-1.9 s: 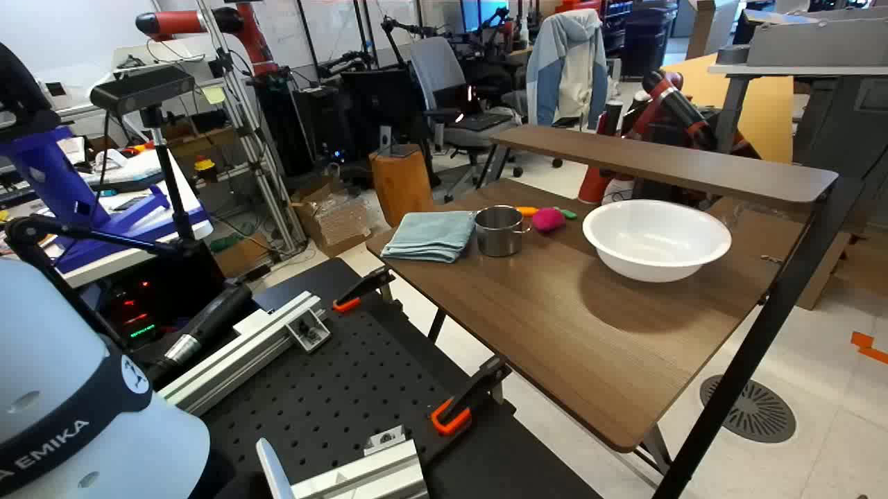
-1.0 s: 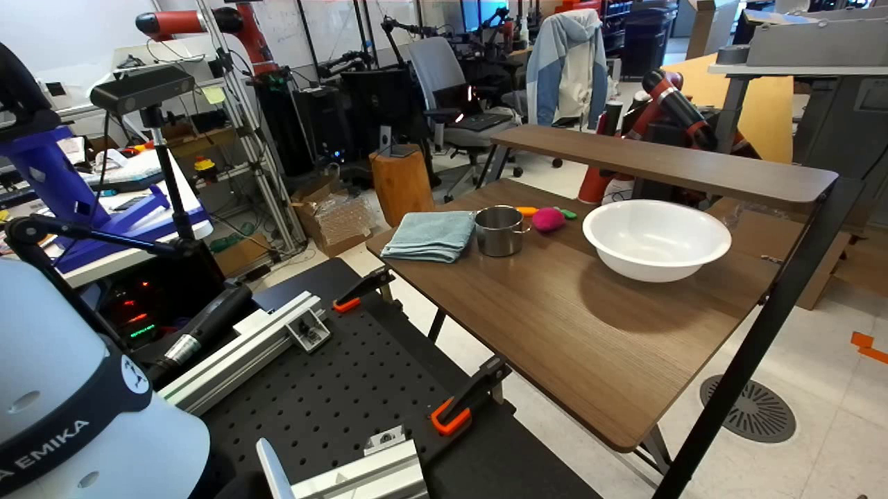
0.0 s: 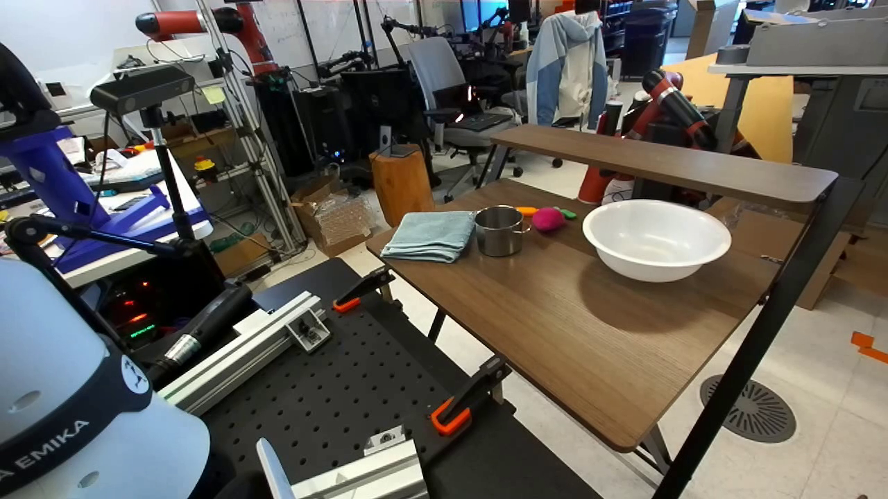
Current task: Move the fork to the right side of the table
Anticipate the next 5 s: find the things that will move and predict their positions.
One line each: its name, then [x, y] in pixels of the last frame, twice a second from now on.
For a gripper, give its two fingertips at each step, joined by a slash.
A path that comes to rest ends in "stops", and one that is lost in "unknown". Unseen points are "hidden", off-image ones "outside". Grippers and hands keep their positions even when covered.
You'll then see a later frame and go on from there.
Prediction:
gripper: [591, 9]/[526, 21] [593, 30]/[534, 33] [589, 40]/[531, 41] [540, 110]/[505, 101] [523, 152]/[504, 138] [535, 175]/[519, 160] [535, 188]/[520, 173] [525, 201]/[513, 185] [514, 209]/[503, 194] [512, 211]/[502, 196] [510, 218]/[500, 204]

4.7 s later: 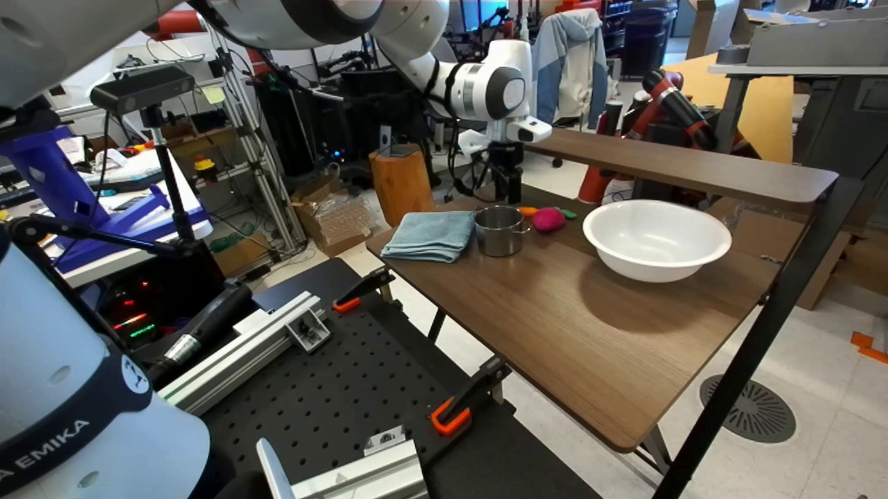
fork with orange handle: [512, 212] [513, 209] [514, 206] [513, 197] [504, 178] [488, 169] [482, 179] [499, 223] [550, 256] [598, 284] [619, 311]
gripper: [510, 216]/[500, 201] [509, 216]/[503, 206] [509, 212]/[507, 209] [510, 205]/[508, 202] [502, 181]/[500, 178] [488, 175]/[484, 172] [482, 187]/[478, 184] [494, 230]/[490, 225] [542, 274]/[536, 267] [604, 295]/[596, 286] [617, 345]/[608, 334]

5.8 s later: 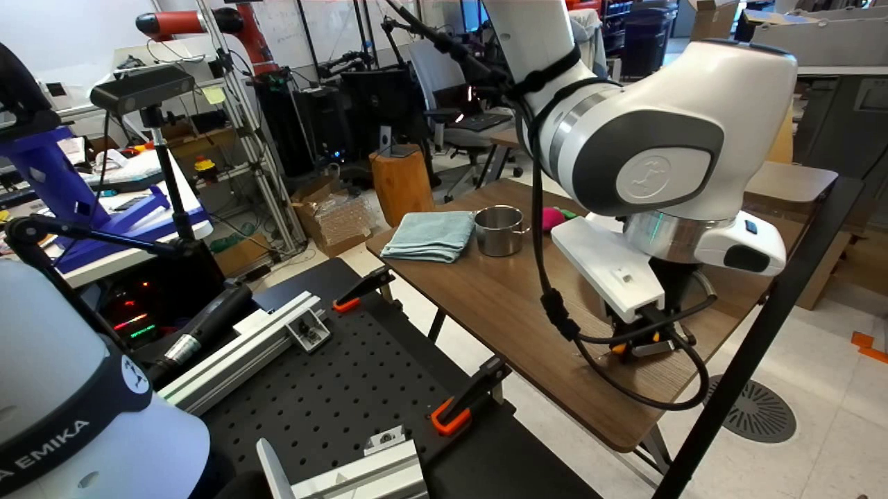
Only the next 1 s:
gripper: [627, 361]/[618, 350] [639, 366]/[610, 333] [637, 349]/[595, 303]

